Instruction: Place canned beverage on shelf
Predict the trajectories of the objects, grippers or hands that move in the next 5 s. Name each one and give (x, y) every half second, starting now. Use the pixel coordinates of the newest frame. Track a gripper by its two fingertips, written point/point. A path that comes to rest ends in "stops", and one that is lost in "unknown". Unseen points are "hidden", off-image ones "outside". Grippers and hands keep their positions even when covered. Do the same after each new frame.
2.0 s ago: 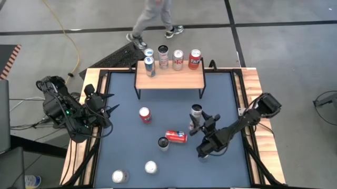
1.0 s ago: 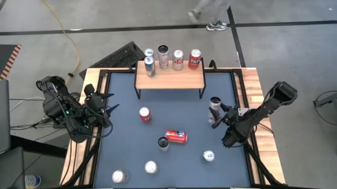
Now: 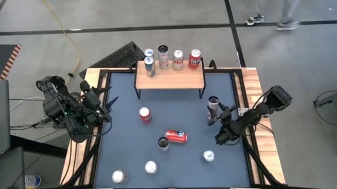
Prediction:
slim silver can with black top: (213, 108) (212, 112) (211, 115) (210, 118) (210, 120) (215, 120) stops
robot's left gripper: (113, 88)/(119, 98) (113, 88)/(119, 98) (114, 90)/(120, 99) (124, 97)/(130, 108) (127, 96)/(133, 107) (128, 98)/(135, 109) (129, 97)/(135, 108) (129, 98)/(135, 109) (129, 99)/(135, 110) (129, 100)/(135, 112) (129, 103)/(134, 114)
robot's right gripper: (209, 106)/(215, 101) (206, 109)/(214, 104) (205, 115)/(212, 109) (205, 117)/(212, 110) (205, 119)/(211, 112) (211, 119)/(218, 113) (210, 120)/(216, 113) (210, 121)/(217, 114) (212, 121)/(219, 113) (214, 117)/(222, 111) (211, 113)/(218, 106)

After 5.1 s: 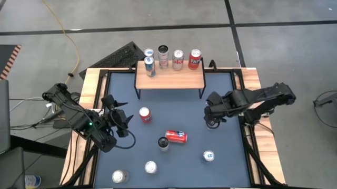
slim silver can with black top: (214, 122) hidden hidden hidden hidden hidden hidden hidden (202, 121) (195, 124) (193, 123)
robot's left gripper: (129, 103)/(134, 115) (129, 104)/(133, 116) (129, 104)/(133, 116) (129, 104)/(133, 116) (129, 104)/(133, 116) (129, 104)/(133, 116) (129, 104)/(133, 116) (130, 104)/(134, 116) (133, 106)/(137, 118) (140, 114)/(141, 127) (146, 109)/(147, 122)
robot's right gripper: (210, 113)/(217, 106) (215, 120)/(222, 113) (214, 120)/(222, 113) (213, 121)/(220, 113) (214, 124)/(222, 115) (213, 125)/(220, 116) (214, 125)/(216, 118) (212, 126)/(209, 118) (208, 123)/(201, 118) (201, 126)/(194, 121) (199, 124)/(191, 116)

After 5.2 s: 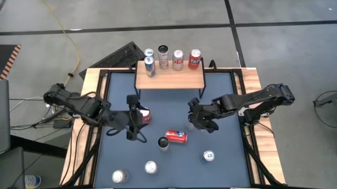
robot's left gripper: (149, 110)/(149, 123) (170, 111)/(166, 123) (187, 111)/(182, 121) (191, 105)/(189, 115) (190, 107)/(187, 117) (189, 110)/(186, 120) (190, 112)/(187, 121) (192, 116)/(188, 124) stops
robot's right gripper: (196, 123)/(189, 113) (198, 120)/(201, 107) (206, 126)/(212, 115) (205, 133)/(212, 123) (195, 127)/(203, 118) (194, 120)/(203, 112) (194, 122)/(202, 114) (191, 123)/(199, 114) (191, 122)/(199, 113) (186, 121)/(194, 111) (187, 121)/(194, 111)

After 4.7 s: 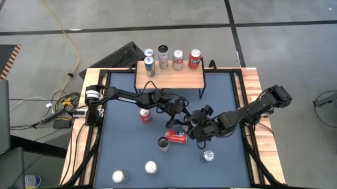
slim silver can with black top: (187, 123) (187, 123) (183, 118) (179, 113) (176, 110) (174, 110) (173, 110) (174, 110) (173, 110) stops
robot's left gripper: (190, 116)/(186, 125) (189, 116)/(187, 124) (187, 106)/(190, 113) (174, 100)/(181, 104) (175, 101)/(182, 106) (165, 103)/(174, 105) (168, 105)/(177, 109) (171, 105)/(180, 111) (170, 106)/(178, 112) (164, 104)/(172, 112) (132, 96)/(140, 106)
robot's right gripper: (185, 121)/(192, 111) (192, 123)/(200, 113) (196, 128)/(204, 119) (197, 130)/(204, 120) (196, 129)/(203, 119) (195, 131)/(202, 121) (195, 131)/(202, 122) (195, 131)/(202, 122) (194, 131)/(202, 122) (191, 126)/(199, 117) (172, 117)/(181, 108)

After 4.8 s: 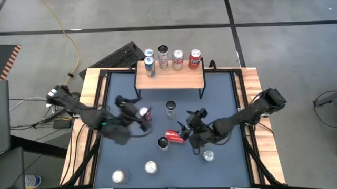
slim silver can with black top: (171, 110) (171, 110) (168, 111) (173, 111) (177, 111) (180, 111) (180, 111) (183, 112) stops
robot's left gripper: (143, 97)/(152, 106) (127, 98)/(136, 108) (128, 99)/(136, 109) (129, 101)/(137, 112) (128, 100)/(136, 111) (132, 105)/(138, 117) stops
robot's right gripper: (178, 120)/(187, 111) (168, 112)/(177, 104) (164, 112)/(170, 105) (166, 117)/(168, 110) (174, 115)/(174, 108) (177, 114)/(176, 106) (176, 113)/(176, 105) (177, 116)/(177, 106) (178, 114)/(178, 104) (182, 107)/(185, 97) (192, 100)/(199, 92)

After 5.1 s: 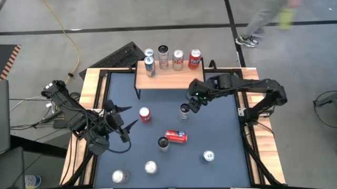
slim silver can with black top: (184, 112) hidden hidden hidden hidden hidden hidden (178, 99) (180, 85) (183, 77) (185, 75)
robot's right gripper: (190, 102)/(197, 94) (182, 111)/(189, 102) (180, 112)/(187, 103) (181, 112)/(188, 104) (181, 113)/(187, 104) (182, 113)/(186, 106) (183, 112)/(185, 105) (178, 99)/(178, 90) (179, 82)/(179, 74) (184, 77)/(184, 69) (188, 75)/(188, 67)

